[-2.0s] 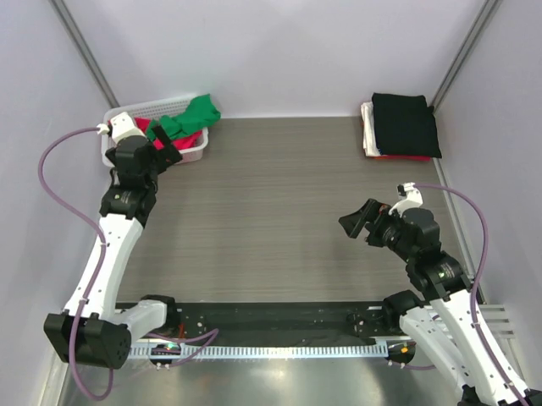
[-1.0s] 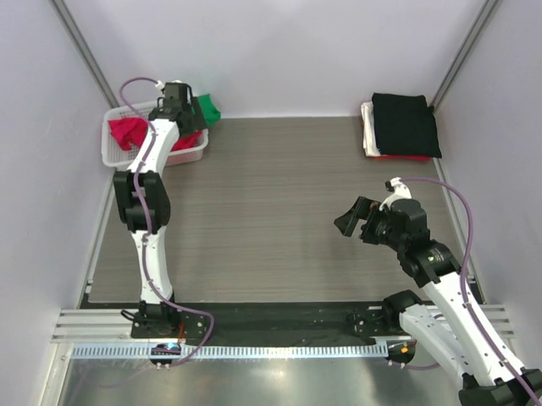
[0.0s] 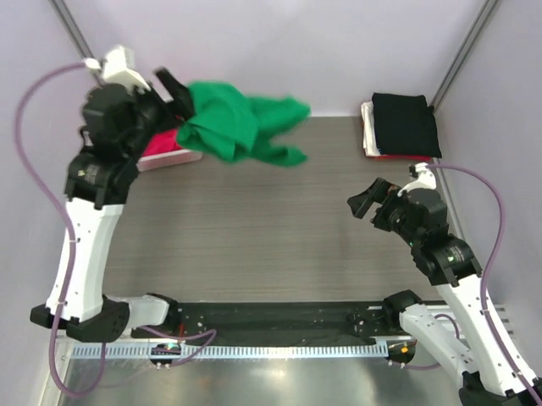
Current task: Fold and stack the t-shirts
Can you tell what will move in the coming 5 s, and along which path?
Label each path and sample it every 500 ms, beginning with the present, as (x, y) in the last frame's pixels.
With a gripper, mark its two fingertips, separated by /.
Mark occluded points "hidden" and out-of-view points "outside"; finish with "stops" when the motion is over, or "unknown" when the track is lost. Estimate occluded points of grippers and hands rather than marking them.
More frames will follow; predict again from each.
green t-shirt: (237, 124) (259, 177) (282, 230) (288, 245) (288, 245) (283, 244) (276, 243) (274, 243) (273, 242) (254, 230) (282, 215)
robot's left gripper: (175, 103)/(201, 93) (173, 202)/(199, 189) (251, 249)/(271, 250) (269, 256)/(283, 258) (275, 254)/(279, 254) (265, 229)/(266, 229) (188, 224)/(189, 224) (177, 232)/(177, 232) (181, 231)/(181, 231) (159, 186)/(160, 186) (155, 169)/(155, 169)
robot's right gripper: (349, 199)/(376, 209) (338, 215)/(363, 226) (323, 233)/(346, 243) (326, 236)/(350, 246) (326, 237)/(350, 246) (325, 233)/(349, 242) (304, 202)/(328, 209) (303, 226)/(327, 231) (301, 276)/(317, 277) (304, 178)/(304, 178) (372, 190)/(373, 190)

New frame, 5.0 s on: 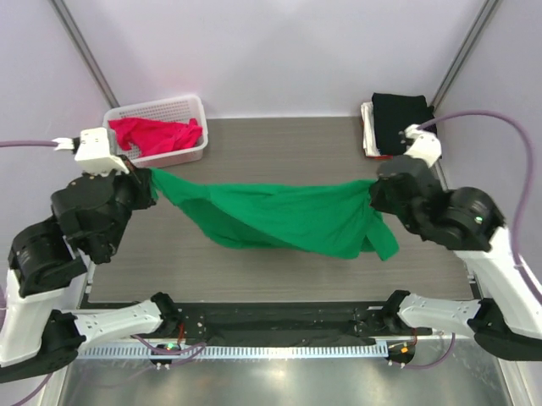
green t-shirt: (281, 214) (288, 232) (284, 232) (283, 232) (280, 230) (272, 225) (268, 206) (286, 242) (300, 273) (300, 273) (296, 257)
robot's left gripper: (151, 168)/(152, 168) (206, 209)/(206, 209) (206, 219)/(206, 219) (205, 221)/(205, 221) (202, 219)/(202, 219) (182, 183)/(182, 183) (107, 161)/(108, 161) (164, 100)/(164, 100) (198, 179)/(229, 183) (203, 232)/(232, 228) (217, 229)/(243, 225)
robot's right gripper: (373, 188)/(374, 188) (354, 211)/(381, 219) (344, 248)/(360, 254) (337, 240)/(352, 245) (348, 234)/(350, 235) (364, 193)/(367, 194) (428, 205)/(430, 204) (423, 155)/(425, 156) (368, 189)/(399, 204) (337, 206)/(365, 215) (331, 200)/(359, 207)

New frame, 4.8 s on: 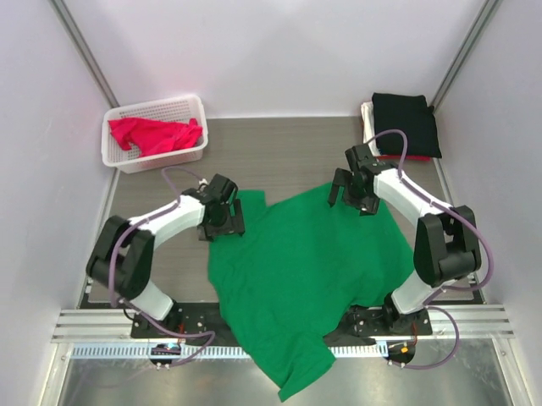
green t-shirt: (300, 273) (291, 239) (285, 219) (283, 216) (283, 216) (283, 216) (283, 215) (285, 212) (286, 210) stops
robot's left gripper: (214, 239)/(240, 234) (221, 207)/(243, 202) (217, 164)/(242, 158) (201, 174)/(231, 168) (198, 261)/(226, 253) (206, 306)/(225, 298) (222, 298)/(222, 297) (217, 272)/(217, 272) (208, 258)/(208, 258) stops
robot's right gripper: (333, 206)/(360, 214) (332, 192)/(358, 200) (324, 174)/(348, 183) (327, 181)/(353, 191) (341, 213)/(368, 226) (362, 219)/(387, 239) (364, 227)/(388, 247) (368, 247)/(388, 270) (368, 258)/(377, 271) (362, 243)/(371, 252) (375, 237)/(383, 245)

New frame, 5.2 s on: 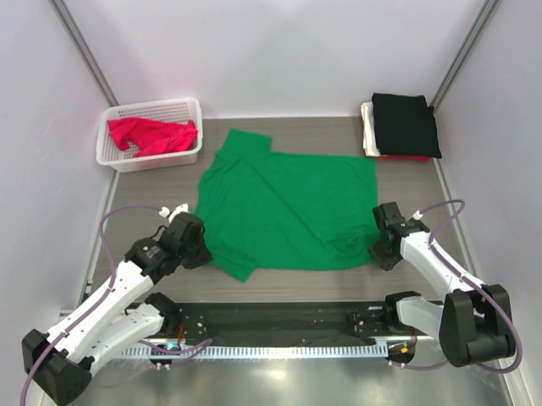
robot's left gripper: (211, 256)/(211, 256) (211, 256)/(211, 256) (211, 256)/(211, 256) (205, 243)/(205, 243) (205, 232)/(205, 231) (217, 190)/(217, 190) (227, 183)/(227, 183) (208, 167)/(234, 166) (180, 226)/(206, 213) (191, 233)/(209, 215) (201, 226)/(201, 226)
robot's right gripper: (375, 258)/(381, 266) (372, 255)/(380, 264) (376, 256)/(376, 256) (383, 242)/(383, 242) (387, 249)/(388, 249) (380, 223)/(380, 223) (385, 218)/(385, 218) (375, 198)/(396, 217) (372, 226)/(392, 245) (369, 240)/(385, 255) (379, 244)/(379, 244)

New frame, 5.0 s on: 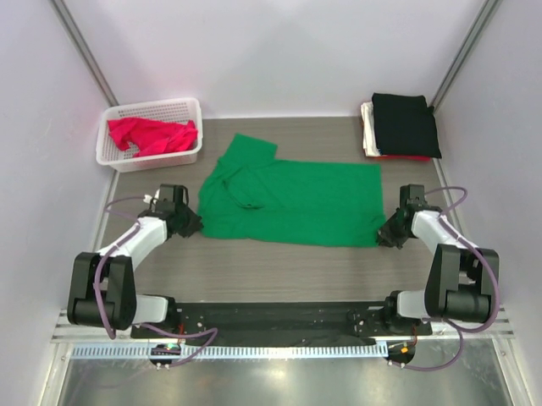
green t-shirt: (286, 199) (285, 198) (275, 233) stops
robot's left gripper: (200, 225)/(201, 225) (181, 219)/(181, 219) (170, 265)/(182, 245) (179, 222)/(197, 209) (210, 164)/(223, 161) (217, 166)/(230, 164) (222, 164)/(223, 163) (218, 166)/(218, 166) (217, 166)/(217, 166) (218, 169)/(218, 169) (210, 172)/(210, 172)
robot's right gripper: (379, 242)/(380, 242) (387, 236)/(387, 236) (373, 238)/(390, 264) (374, 216)/(391, 240) (373, 200)/(392, 220) (370, 198)/(390, 217) (370, 198)/(390, 217) (352, 183)/(370, 194) (359, 178)/(371, 183) (360, 181)/(362, 182) (361, 183)/(362, 183)

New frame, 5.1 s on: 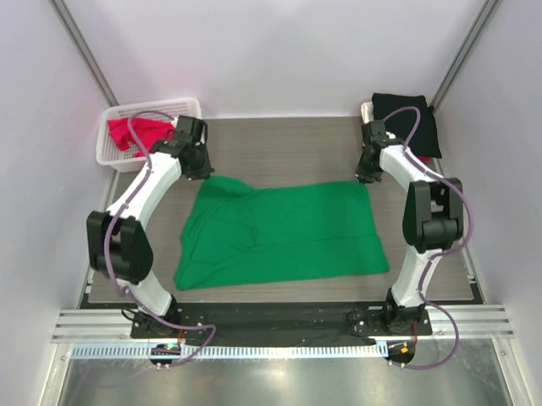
green t-shirt: (276, 234) (281, 242) (279, 250) (279, 252) (279, 252) (281, 246) (276, 222) (273, 222) stops
robot's left gripper: (208, 176)/(208, 176) (197, 206)/(198, 206) (186, 245)/(186, 245) (178, 269)/(190, 259) (196, 252)/(206, 245) (218, 230)/(226, 225) (267, 156)/(275, 151) (270, 124)/(296, 117) (225, 213)/(252, 206) (225, 284)/(249, 277) (234, 303)/(250, 296)
robot's right gripper: (362, 182)/(363, 182) (369, 200)/(369, 200) (377, 215)/(377, 215) (371, 226)/(394, 244) (335, 211)/(357, 223) (334, 224)/(356, 237) (281, 271)/(304, 285) (270, 214)/(297, 224) (295, 264)/(320, 268) (295, 289)/(309, 292) (301, 296)/(304, 296)

